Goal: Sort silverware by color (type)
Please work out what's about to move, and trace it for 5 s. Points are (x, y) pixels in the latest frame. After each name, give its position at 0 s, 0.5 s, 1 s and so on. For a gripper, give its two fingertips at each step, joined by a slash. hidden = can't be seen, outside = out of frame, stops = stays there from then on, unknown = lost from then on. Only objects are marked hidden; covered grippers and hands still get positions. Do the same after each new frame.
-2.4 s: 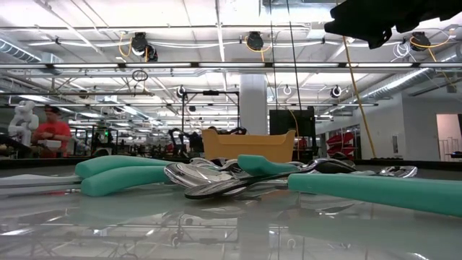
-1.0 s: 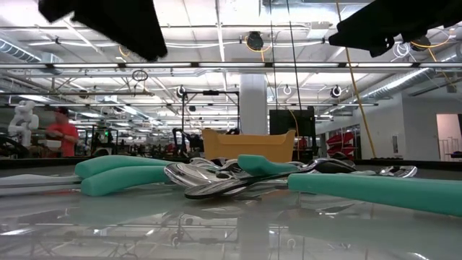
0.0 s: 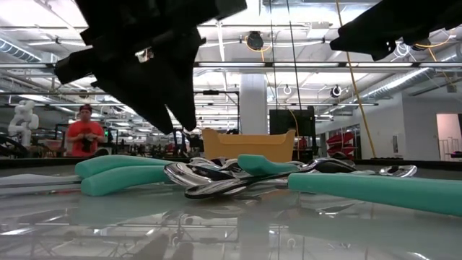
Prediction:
teal-handled spoon: (148, 166) (148, 166) (148, 166) (148, 166) (145, 166) (152, 164) (174, 134) (172, 116) (168, 115) (199, 66) (228, 24)
robot's left gripper: (173, 131)/(194, 128) (165, 155)/(192, 154) (150, 165)/(177, 165) (146, 180)/(164, 183) (149, 180)/(162, 182) (155, 175)/(169, 178) (177, 145)/(191, 145) (184, 130)/(190, 130) (181, 129)/(187, 129) (213, 83)/(219, 82) (231, 34)/(237, 31)

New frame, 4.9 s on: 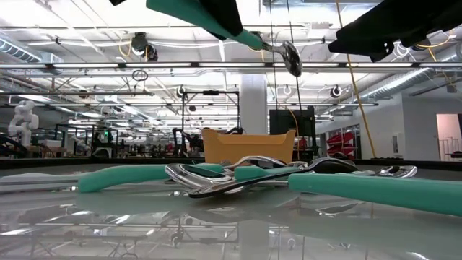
teal-handled spoon: (224, 27) (242, 9) hidden hidden hidden hidden hidden (284, 3) (283, 4) hidden hidden
robot's left gripper: (230, 37)/(236, 34) (241, 12)/(247, 9) outside outside outside outside outside outside outside (273, 4)/(299, 6) (278, 18)/(304, 18)
robot's right gripper: (332, 51)/(325, 60) (349, 29)/(332, 45) outside outside outside outside outside outside outside outside outside

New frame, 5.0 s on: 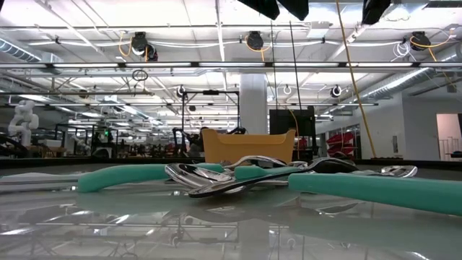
robot's left gripper: (278, 18)/(304, 18) outside outside outside outside outside (375, 16)/outside (228, 2)/outside outside outside outside
robot's right gripper: outside outside outside outside outside outside outside (333, 46)/(318, 45) (345, 50)/(329, 51) (353, 46)/(336, 49) (363, 40)/(344, 44)

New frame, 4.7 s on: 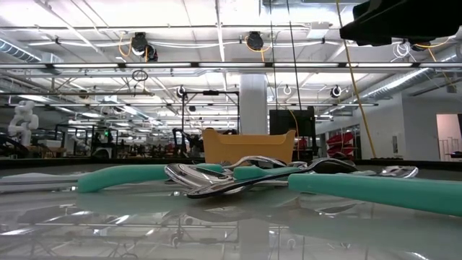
robot's left gripper: outside outside outside outside outside outside outside outside outside (132, 67)/(145, 64) (191, 73)/(207, 69)
robot's right gripper: (355, 45)/(337, 48) (364, 40)/(344, 44) (361, 29)/(342, 35) (360, 25)/(341, 31) (360, 25)/(341, 31) (360, 25)/(341, 31) (360, 25)/(341, 31) (361, 28)/(342, 33) (354, 36)/(337, 41) (378, 54)/(355, 64) (392, 123)/(363, 123)

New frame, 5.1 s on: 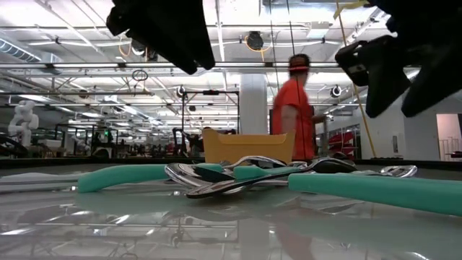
silver spoon: (368, 174) (370, 174) (379, 174) (374, 152) (361, 94) (363, 72) (359, 66) (356, 60) (356, 62) (341, 77) hidden
robot's left gripper: (196, 72)/(211, 68) (200, 68)/(217, 61) (204, 65)/(221, 58) (234, 55)/(255, 44) (285, 75)/(314, 54) (317, 64)/(350, 32) (319, 97)/(355, 70) (334, 86)/(342, 80) (334, 86)/(341, 80) (307, 105)/(314, 101) (298, 13)/(303, 9)
robot's right gripper: (396, 133)/(365, 133) (375, 190)/(355, 185) (375, 201)/(369, 200) (374, 168)/(373, 167) (361, 111)/(359, 110) (365, 87)/(363, 86) (359, 81)/(357, 79) (358, 82)/(355, 80) (376, 89)/(359, 77) (407, 70)/(390, 65) (383, 7)/(378, 9)

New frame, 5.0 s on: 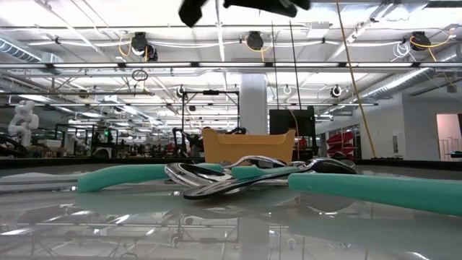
silver spoon: hidden hidden hidden hidden hidden hidden hidden (274, 17) (263, 38) (263, 64) (263, 90)
robot's left gripper: (298, 13)/(303, 9) outside outside (259, 11)/(264, 10) (253, 13)/(258, 12) (252, 20)/(257, 20) (254, 31)/(270, 34) outside (212, 11)/(228, 14) (282, 75)/(291, 78) (251, 92)/(256, 94)
robot's right gripper: (383, 7)/(378, 9) outside/(353, 2) (334, 10)/(332, 12) outside/(308, 0) outside/(267, 5) outside (256, 3)/(256, 5) (268, 16)/(268, 17) (254, 49)/(254, 49) (250, 73)/(250, 74) (257, 101)/(257, 101)

